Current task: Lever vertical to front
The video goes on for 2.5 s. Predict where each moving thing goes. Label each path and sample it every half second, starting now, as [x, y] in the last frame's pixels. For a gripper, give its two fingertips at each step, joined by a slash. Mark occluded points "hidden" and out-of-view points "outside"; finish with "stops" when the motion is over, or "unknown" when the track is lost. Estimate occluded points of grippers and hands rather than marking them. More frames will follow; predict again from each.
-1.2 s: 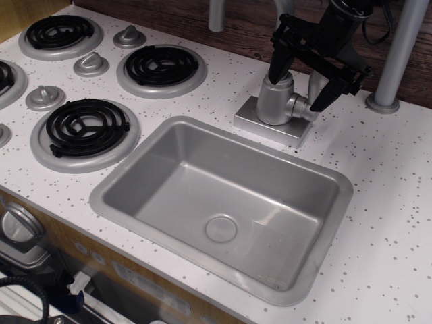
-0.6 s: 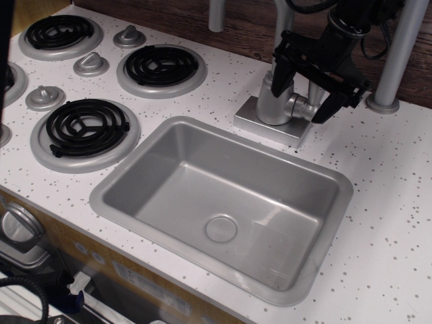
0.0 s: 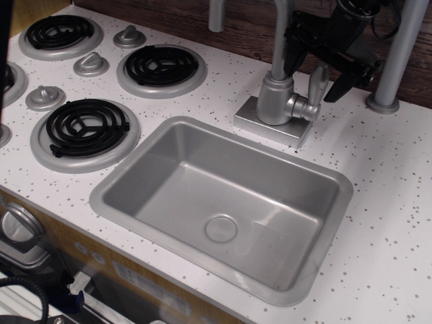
silver faucet lever: [315, 92] [315, 92] [314, 93] [311, 101] [306, 110] [302, 120]
black robot gripper: [288, 76]/[327, 101] [298, 71]/[330, 93] [304, 79]/[327, 94] [300, 92]/[322, 105] [294, 108]/[315, 120] [287, 124]/[309, 134]

